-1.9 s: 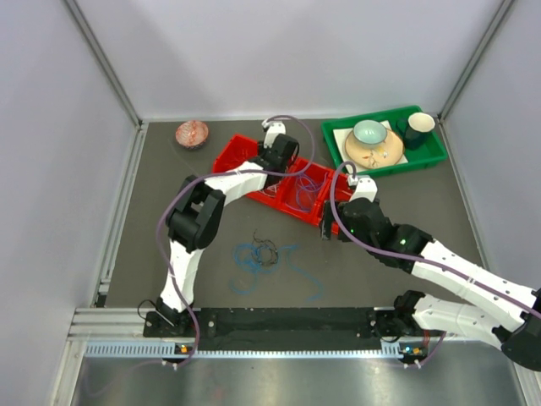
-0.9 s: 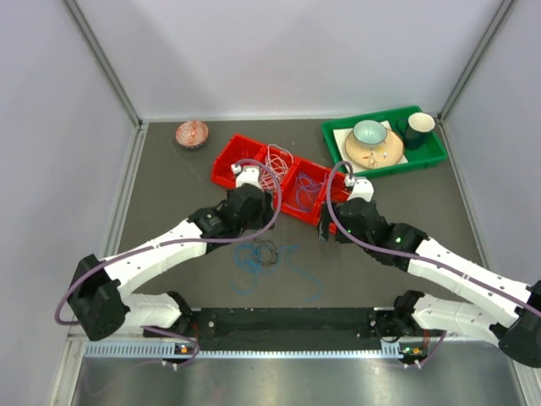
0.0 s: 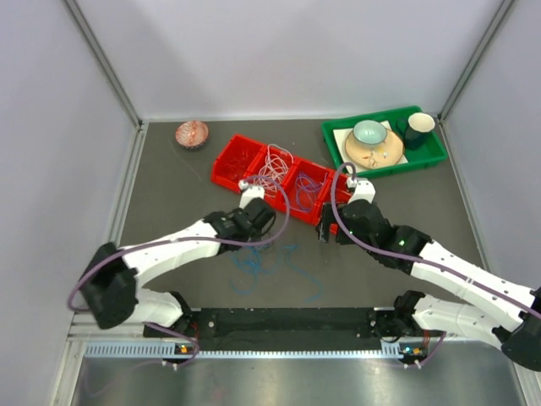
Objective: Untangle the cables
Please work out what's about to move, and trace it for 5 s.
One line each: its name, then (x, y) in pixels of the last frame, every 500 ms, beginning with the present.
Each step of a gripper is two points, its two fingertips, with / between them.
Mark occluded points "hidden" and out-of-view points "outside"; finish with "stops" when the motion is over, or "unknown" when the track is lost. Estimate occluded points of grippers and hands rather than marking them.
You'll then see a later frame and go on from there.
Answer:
black cable: (265, 249) hidden hidden (339, 204) (335, 205) stops
blue cable: (269, 268) (269, 268) (269, 268) (269, 268) (269, 268) (269, 268) (269, 268) (269, 268) (269, 268) (270, 256) (263, 228)
purple cable: (307, 190) (307, 190) (307, 190) (307, 190) hidden (301, 189) (301, 189) (301, 189) (301, 189) (299, 189) (296, 186)
robot's left gripper: (252, 235)/(252, 235) (257, 196)/(257, 196) (314, 199)/(314, 199) (339, 192)/(339, 192) (334, 195)/(346, 200) (331, 176)/(347, 181) (277, 199)/(301, 205) (226, 255)/(255, 250) (231, 265)/(258, 260) (246, 256)/(246, 256) (254, 183)/(254, 183)
robot's right gripper: (318, 227)/(347, 225) (319, 225)/(348, 224) (375, 209)/(405, 217) (384, 214)/(415, 222) (382, 214)/(413, 223) (376, 216)/(406, 224) (357, 218)/(388, 222) (336, 219)/(367, 221) stops

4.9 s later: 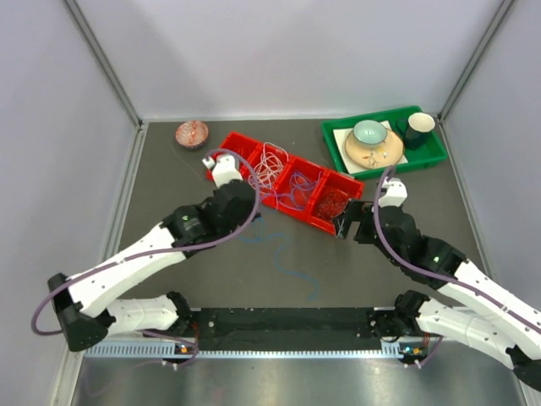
blue cable: (270, 246) (272, 186) (284, 131) (288, 105) (291, 114) (296, 145) (298, 169) (298, 182) (298, 190) stops
robot's left gripper: (255, 202)/(255, 202) (264, 149)/(264, 149) (276, 105)/(276, 105) (277, 93)/(277, 93) (283, 87)/(283, 87) (289, 130)/(289, 130) (298, 143)/(298, 143) (293, 171)/(293, 171) (297, 185)/(297, 185) (295, 187)/(299, 185) (300, 175)/(309, 172)
robot's right gripper: (335, 218)/(365, 219) (335, 219)/(365, 220) (338, 218)/(368, 219) (338, 217)/(369, 219) (337, 217)/(367, 220) (343, 216)/(372, 220) (347, 218)/(375, 222) (350, 218)/(379, 222) (349, 219)/(378, 223) stops

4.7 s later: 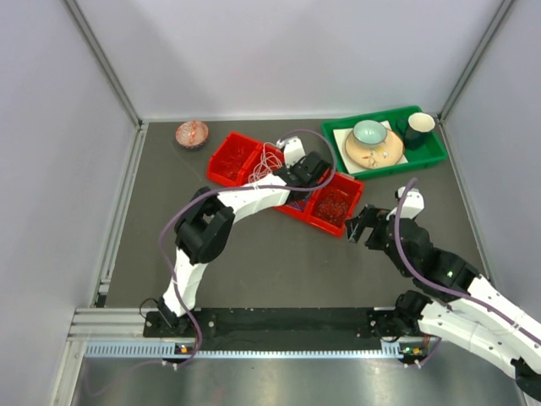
robot's left gripper: (299, 182)/(305, 180) (293, 173)/(308, 169) (260, 167)/(275, 162) (261, 154)/(272, 151) (262, 152)/(270, 151) (263, 157)/(263, 157) (258, 163)/(258, 163) (255, 173)/(262, 172) (247, 154)/(268, 151) (209, 176)/(235, 172) (184, 202)/(215, 195)
robot's right gripper: (347, 220)/(376, 224) (346, 221)/(374, 224) (345, 222)/(374, 225) (344, 222)/(373, 225) (342, 223)/(372, 225) (342, 222)/(372, 225) (341, 223)/(371, 225) (341, 222)/(370, 225) (337, 214)/(369, 216) (381, 208)/(412, 220) (378, 218)/(408, 231)

